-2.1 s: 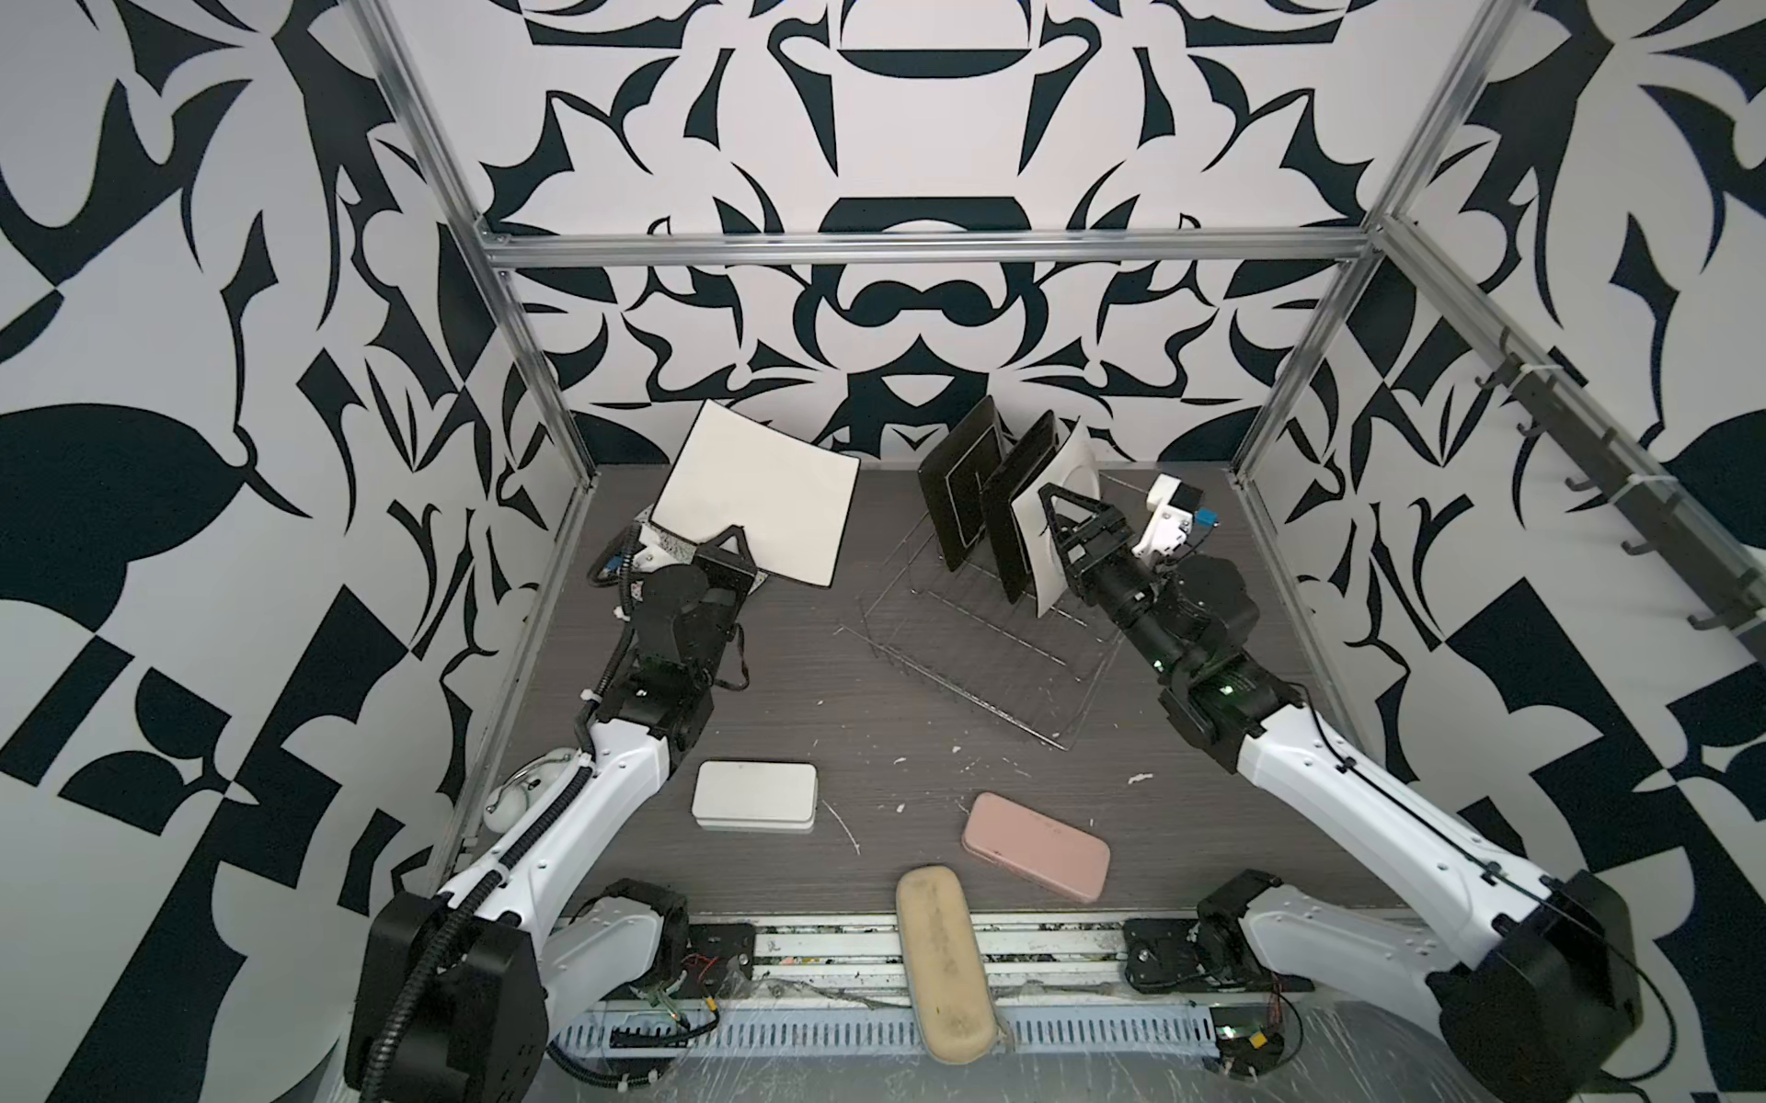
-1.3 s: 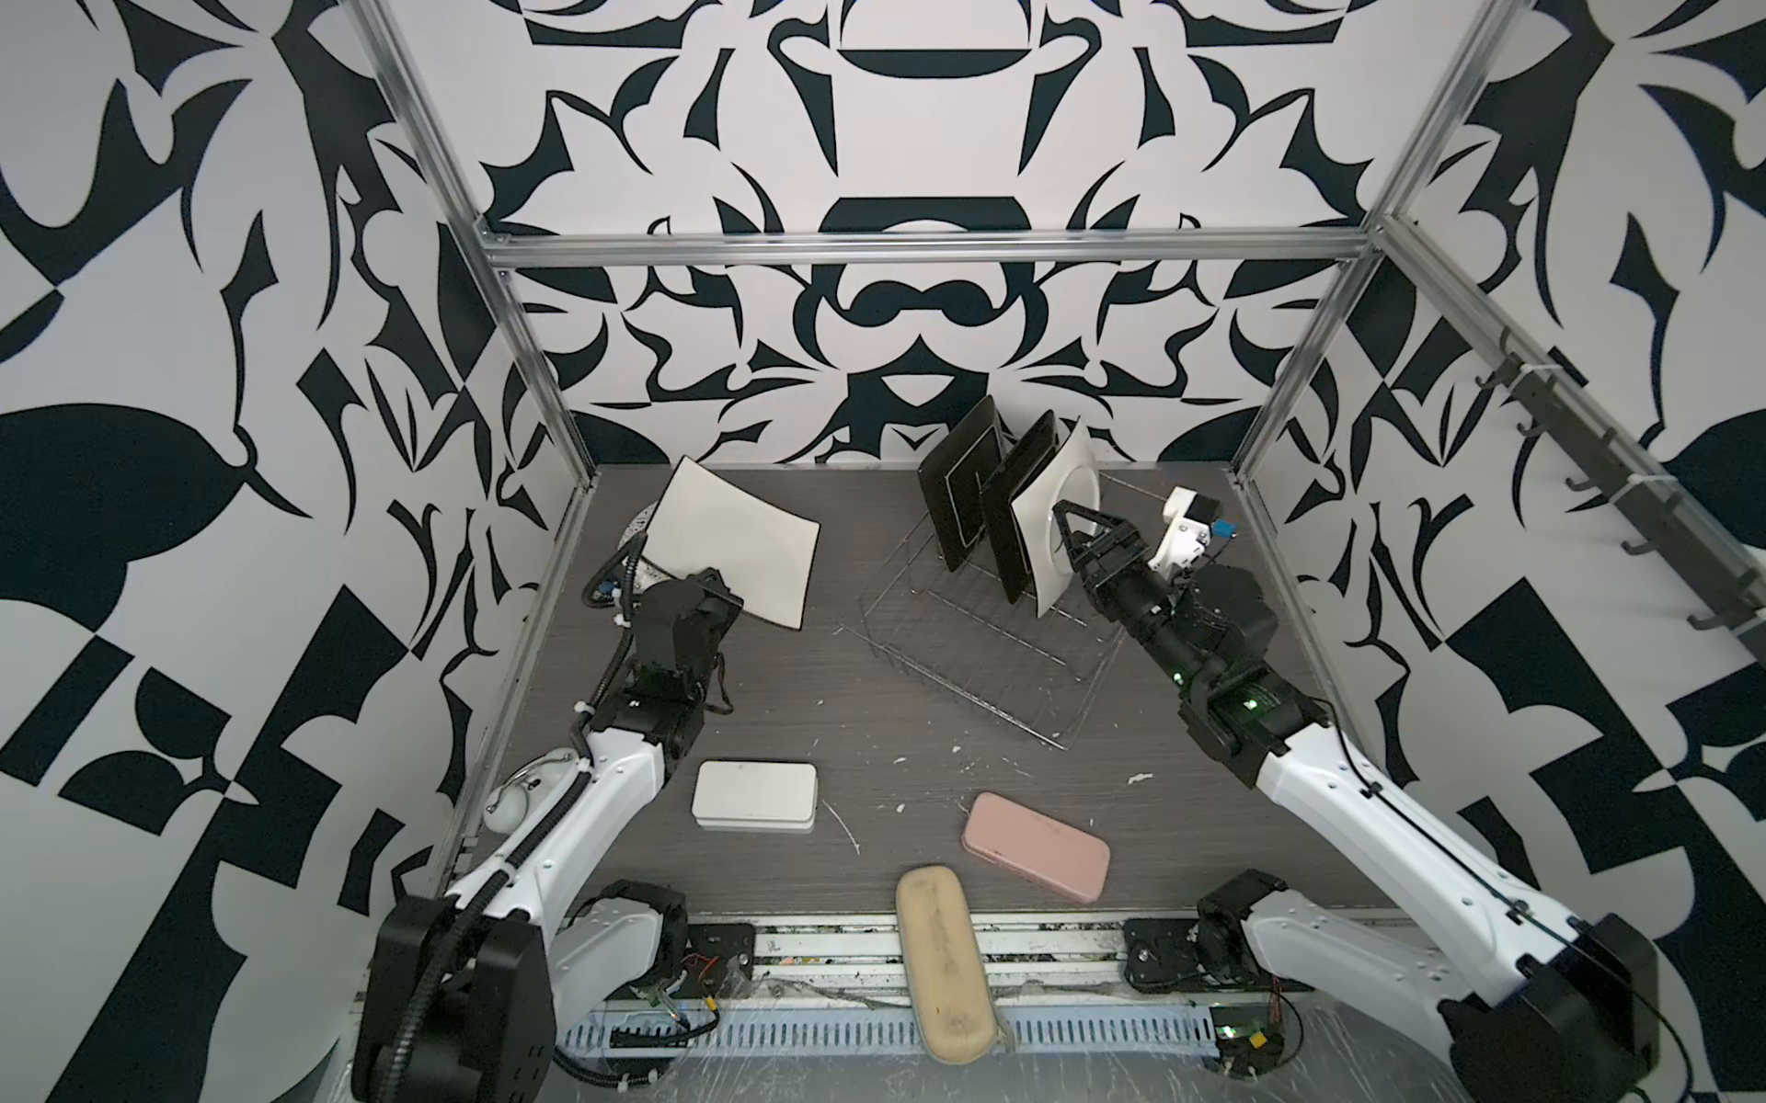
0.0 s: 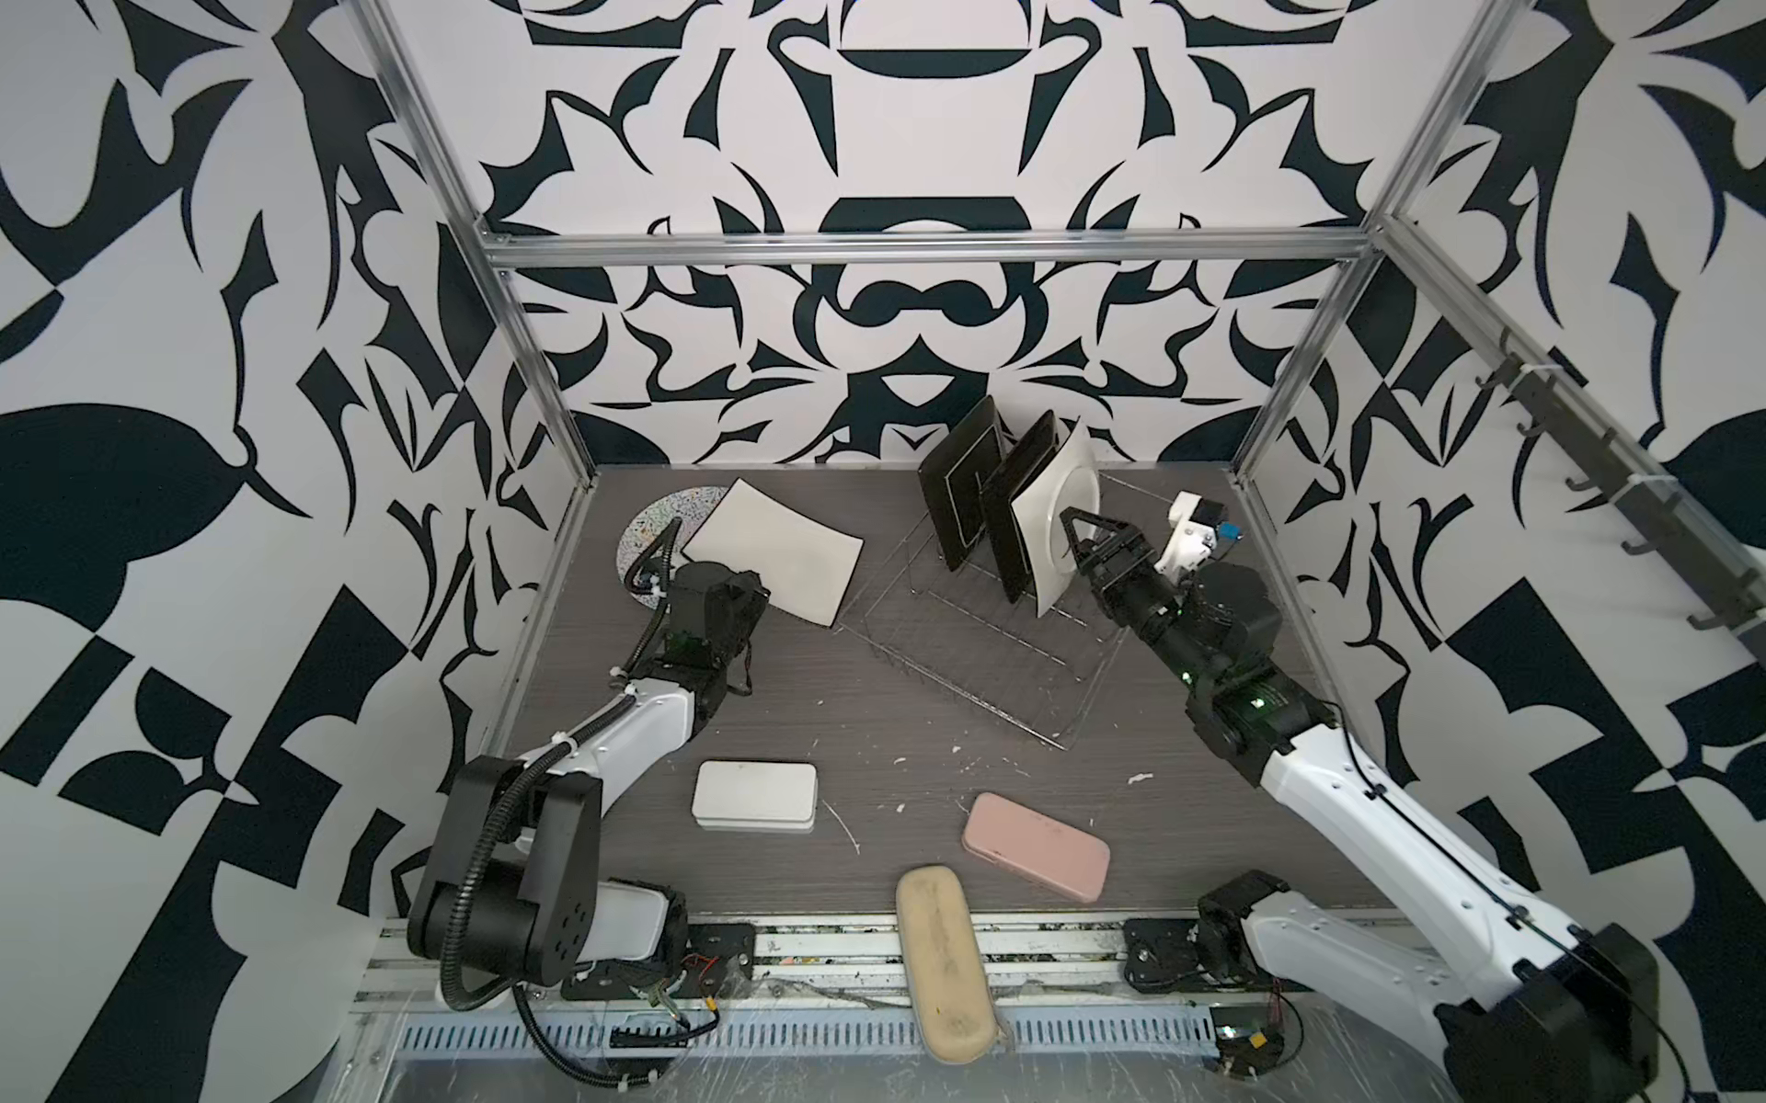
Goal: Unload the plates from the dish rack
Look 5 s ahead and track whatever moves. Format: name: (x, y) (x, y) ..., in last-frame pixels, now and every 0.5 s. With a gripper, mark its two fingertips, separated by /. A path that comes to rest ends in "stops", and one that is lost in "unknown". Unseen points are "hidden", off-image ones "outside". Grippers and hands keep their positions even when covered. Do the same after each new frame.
white square plate: (773, 554) (748, 568) (724, 613) (705, 659) (692, 655) (691, 653) (695, 660) (694, 666) stops
robot's left gripper: (749, 579)/(753, 572) (727, 591)/(731, 583) (710, 666)/(713, 657) (682, 697)/(684, 688) (668, 690)/(671, 680) (668, 686)/(669, 674) (668, 713)/(670, 687) (668, 734)/(672, 692) (668, 746)/(672, 699) (664, 734)/(672, 683) (706, 624)/(738, 583)

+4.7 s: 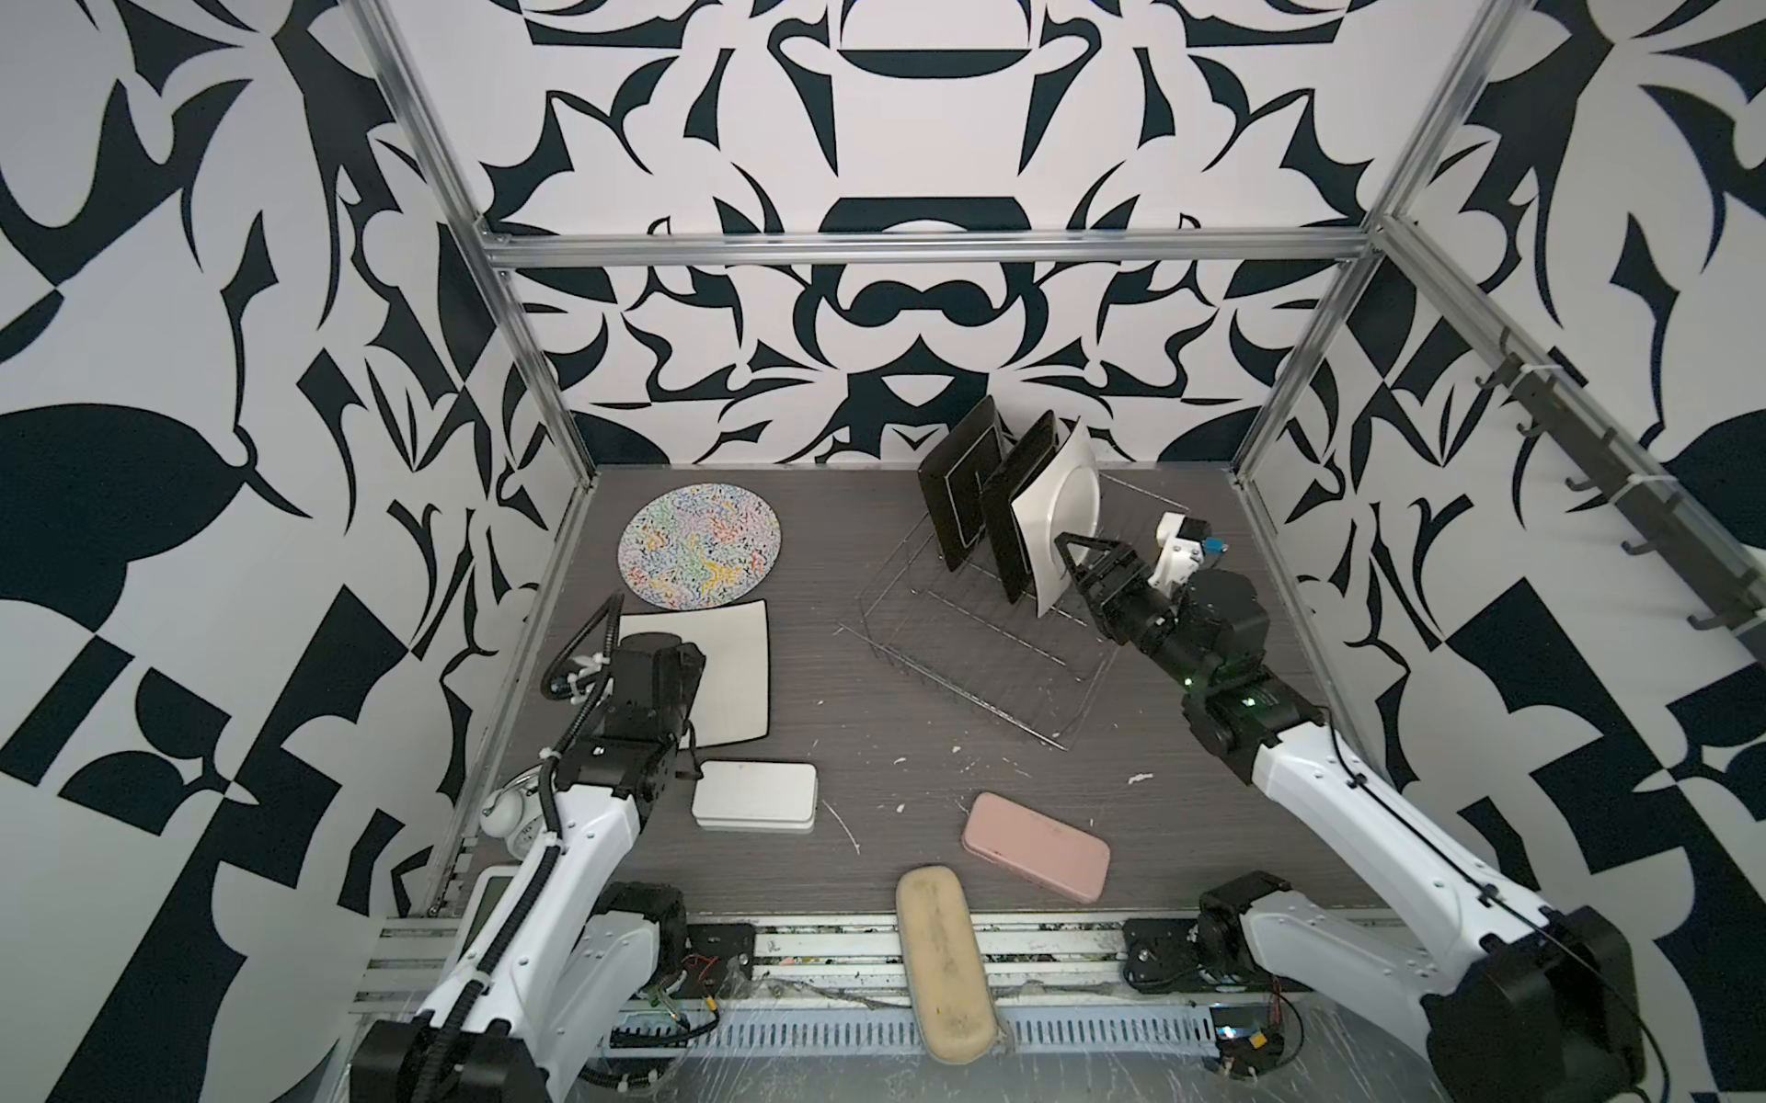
robot's left gripper: (664, 698)/(680, 648) (752, 635)/(790, 601) (781, 663)/(821, 633) (784, 694)/(825, 664) (779, 698)/(822, 668) (772, 698)/(815, 667) (761, 658)/(806, 627) (755, 649)/(803, 622) stops
robot's right gripper: (1062, 537)/(1078, 569) (1065, 546)/(1084, 577) (1071, 548)/(1091, 579) (1071, 549)/(1091, 580) (1071, 549)/(1092, 580) (1071, 550)/(1092, 580) (1099, 533)/(1136, 557) (1035, 580)/(1109, 580) (1030, 585)/(1096, 580) (1019, 580)/(1066, 575) (1021, 559)/(1059, 556)

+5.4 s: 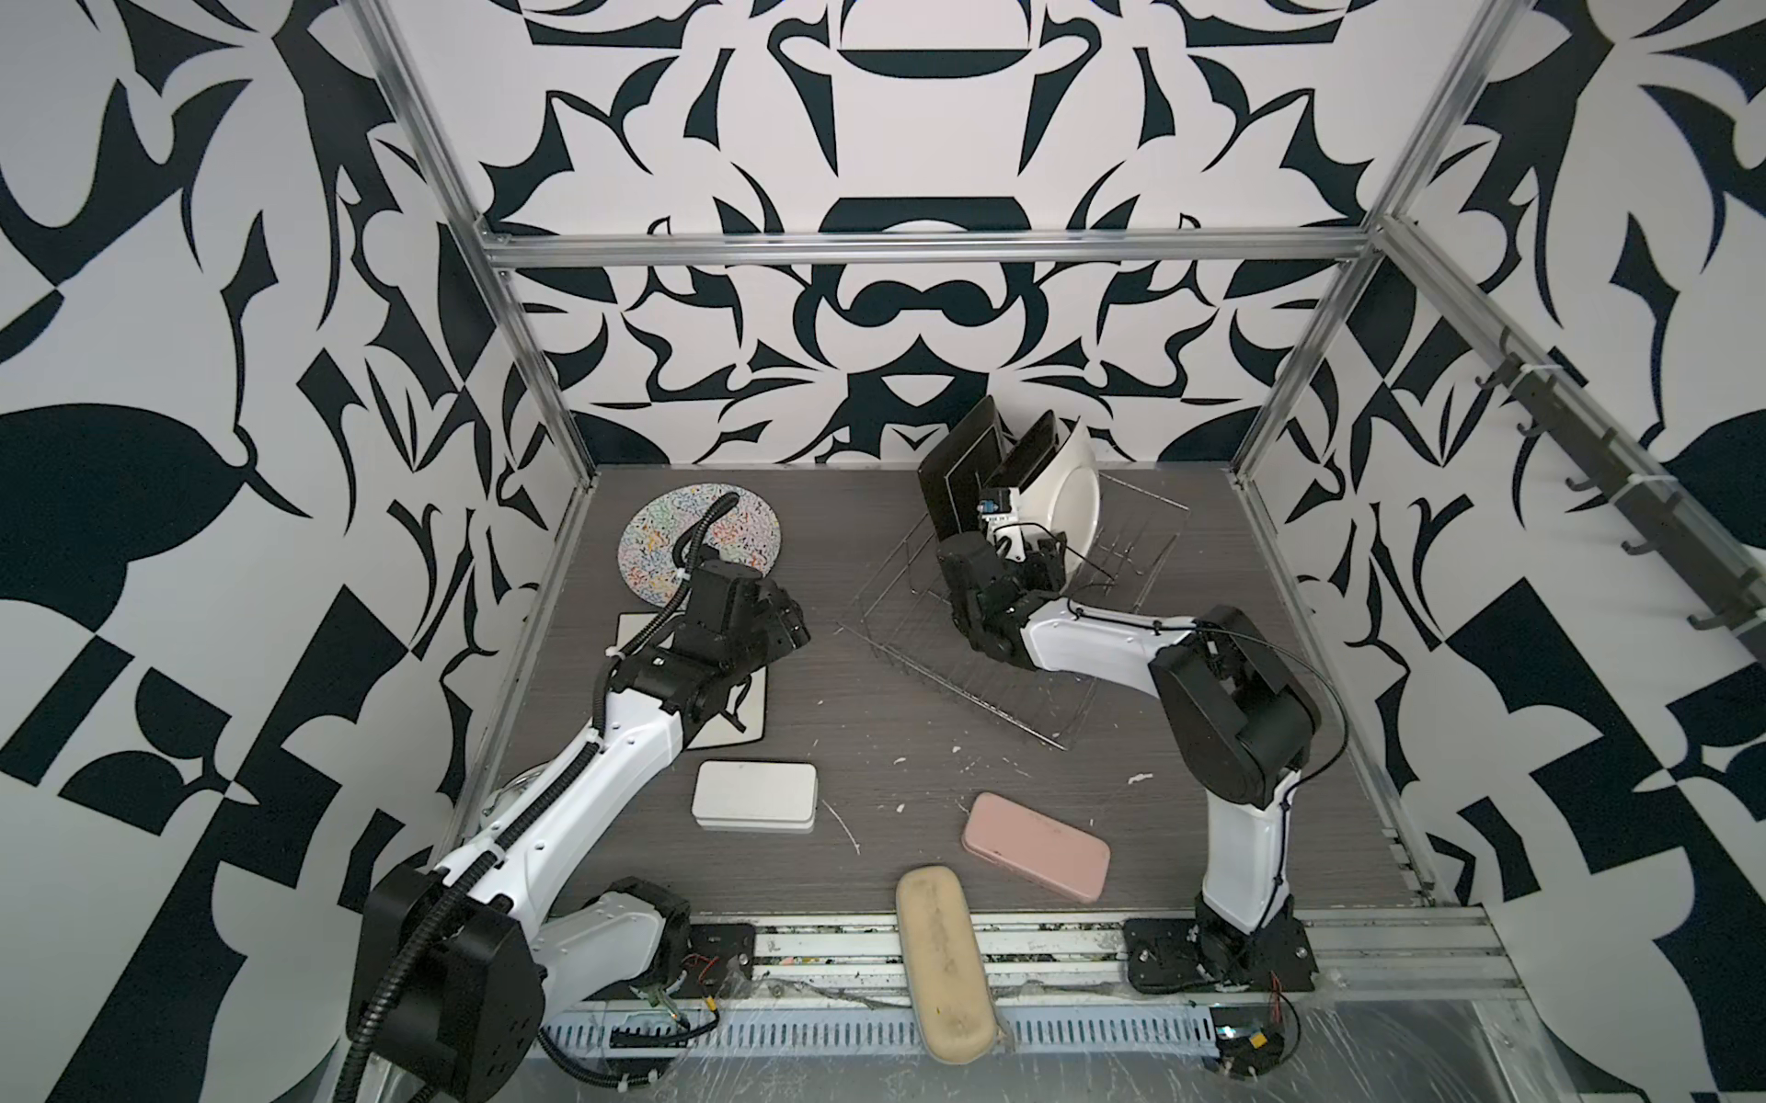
white square plate: (1057, 513) (1057, 513) (1057, 513) (1055, 513) (1053, 513) (1050, 512) (1048, 509) (1047, 506) (1054, 499) (1071, 476) (1104, 438)
robot's left gripper: (748, 635)/(798, 609) (749, 634)/(799, 607) (750, 627)/(800, 601) (750, 627)/(800, 601) (750, 628)/(800, 602) (749, 627)/(799, 601) (749, 626)/(799, 600) (748, 625)/(798, 599) (748, 624)/(798, 598) (747, 617)/(799, 593) (753, 586)/(799, 557)
robot's right gripper: (1028, 538)/(1063, 536) (1030, 535)/(1058, 534) (1039, 535)/(1058, 535) (1051, 529)/(1061, 531) (1047, 530)/(1055, 531) (1045, 526)/(1053, 527) (1043, 521)/(1050, 521) (1045, 512)/(1053, 512) (1053, 502)/(1061, 502) (1055, 484)/(1063, 484) (1144, 441)/(1158, 442)

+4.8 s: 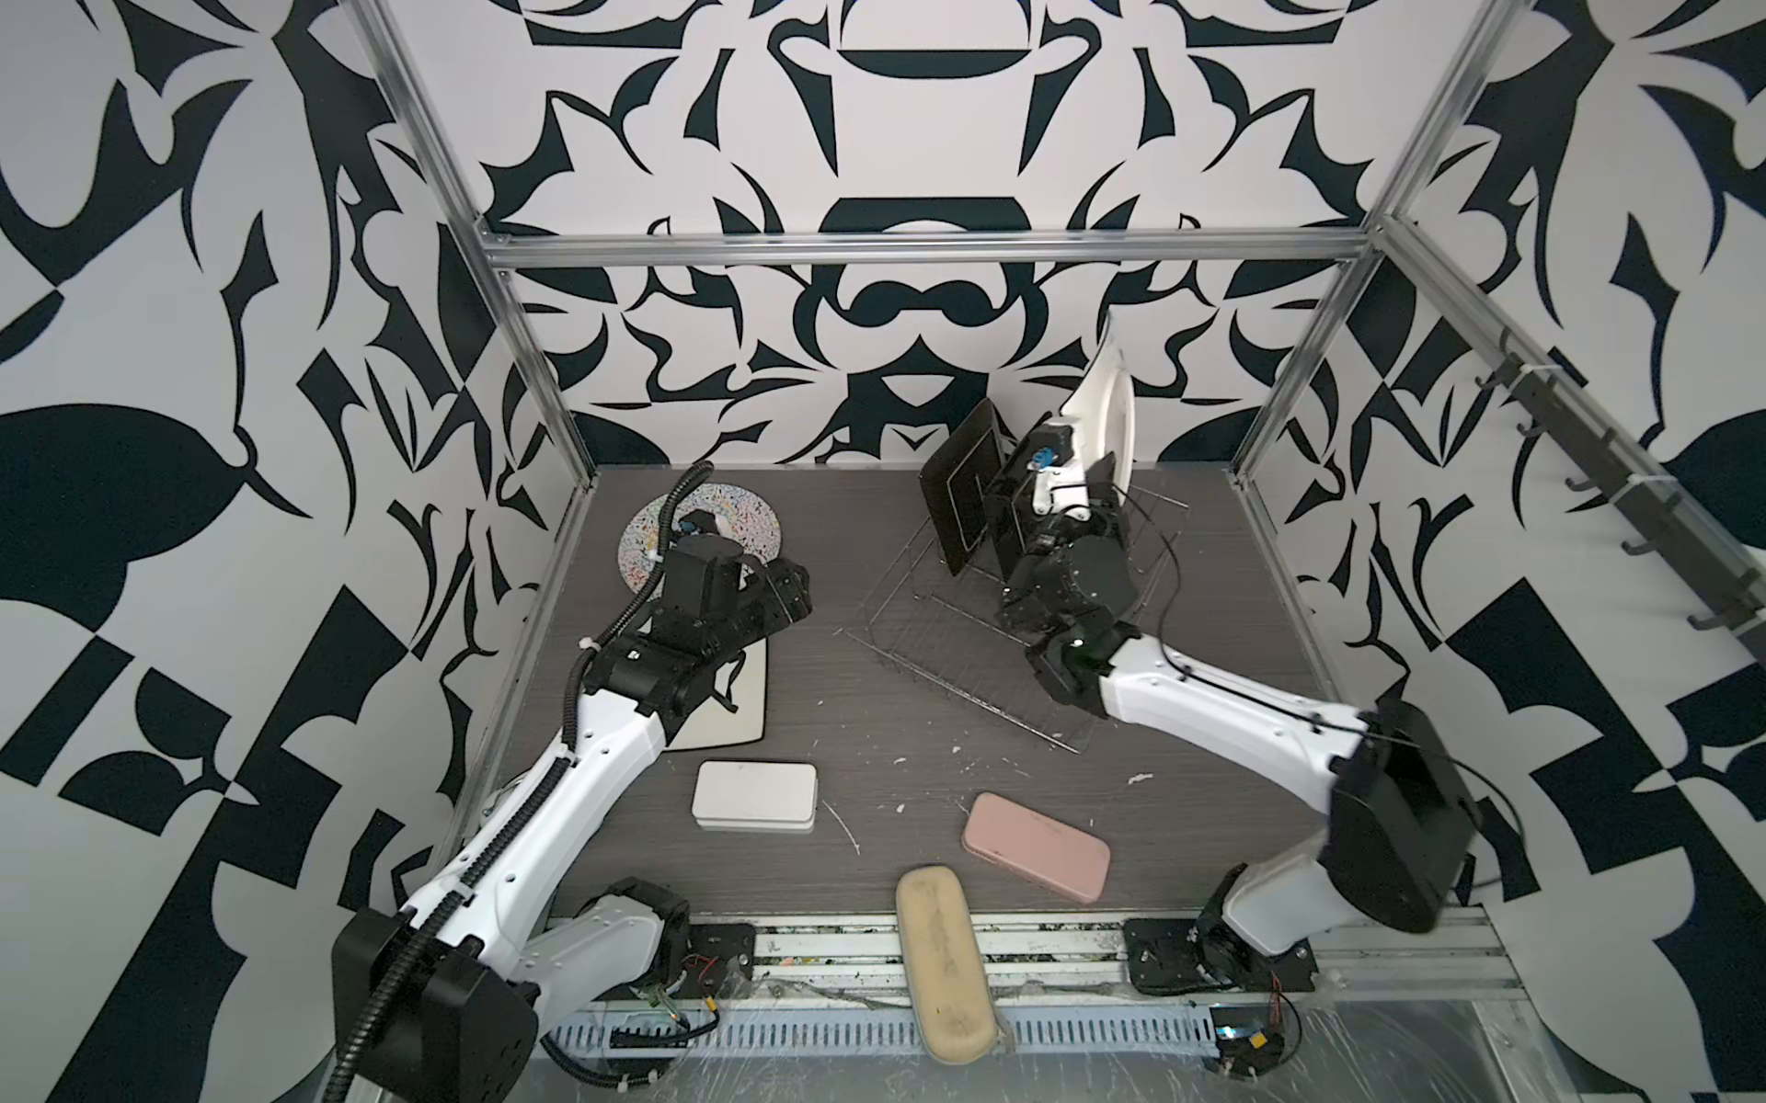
white square plate: (1093, 441) (1126, 430) (1018, 458) (960, 466) (943, 459) (922, 463) (894, 483) (888, 474) (880, 469) stops
robot's left gripper: (753, 598)/(804, 573) (768, 573)/(807, 540) (783, 560)/(813, 525) (790, 544)/(811, 506) (801, 540)/(814, 500) (818, 534)/(826, 495) (830, 528)/(835, 496) (836, 522)/(840, 493) (839, 508)/(840, 491) stops
robot's right gripper: (1100, 452)/(1112, 453) (1148, 443)/(1162, 444) (1055, 466)/(1066, 466) (993, 475)/(1001, 477) (987, 465)/(992, 469) (967, 476)/(970, 481) (937, 496)/(940, 501) (933, 492)/(936, 497) stops

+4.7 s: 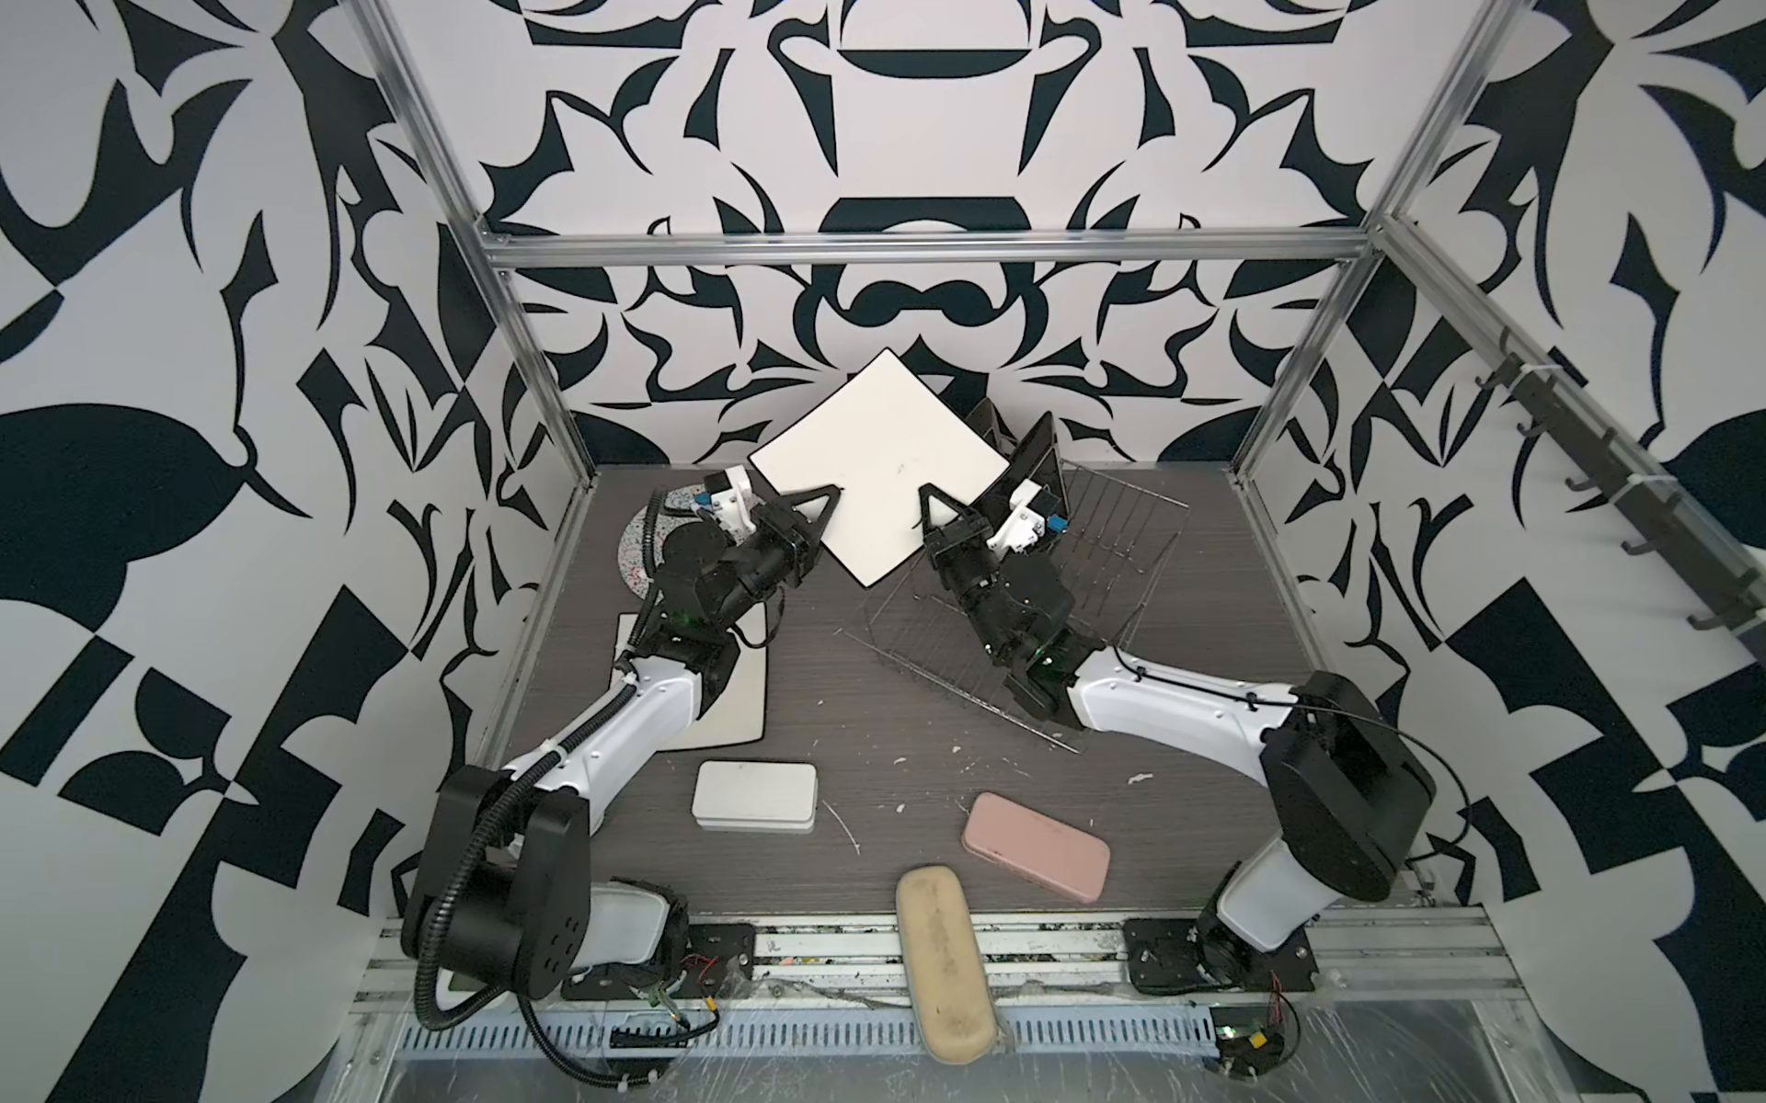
white square plate: (878, 466) (876, 463) (875, 461) (875, 464) (875, 467) (864, 469) (842, 472) (786, 483) (728, 516) (692, 567) (668, 606)
robot's left gripper: (838, 502)/(839, 490) (835, 497)/(836, 486) (834, 489)/(834, 483) (831, 492)/(831, 486) (833, 495)/(833, 489) (826, 495)/(826, 488) (802, 501)/(802, 495) (751, 516)/(750, 510) (702, 556)/(702, 549) (664, 630)/(664, 622) (653, 647)/(654, 639)
robot's right gripper: (924, 486)/(926, 492) (922, 485)/(923, 490) (921, 481)/(921, 487) (919, 478)/(921, 489) (926, 466)/(929, 491) (938, 462)/(940, 490) (952, 456)/(952, 484) (970, 448)/(967, 476) (971, 448)/(969, 476) (948, 485)/(954, 517) (908, 547)/(928, 584)

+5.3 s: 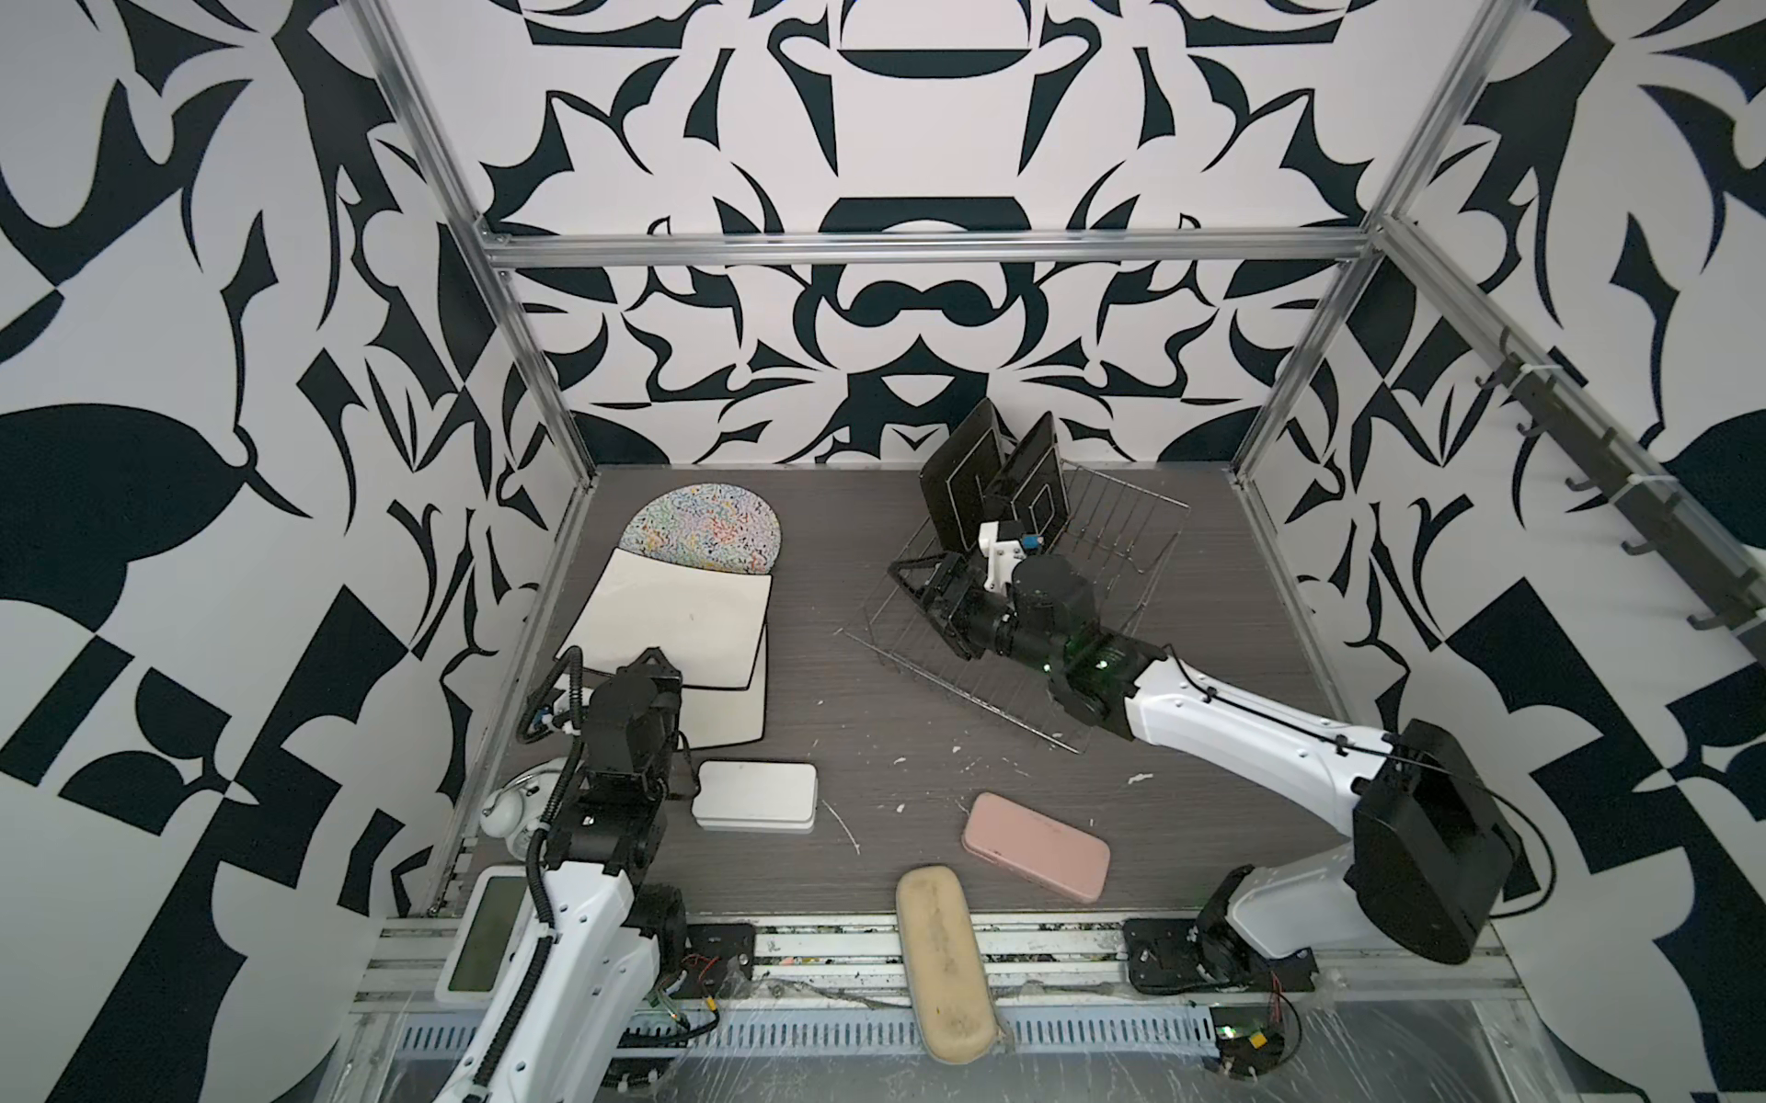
white square plate: (665, 618) (665, 634) (665, 639) (667, 644) stops
robot's right gripper: (891, 569)/(920, 605) (876, 577)/(910, 607) (862, 586)/(899, 614) stops

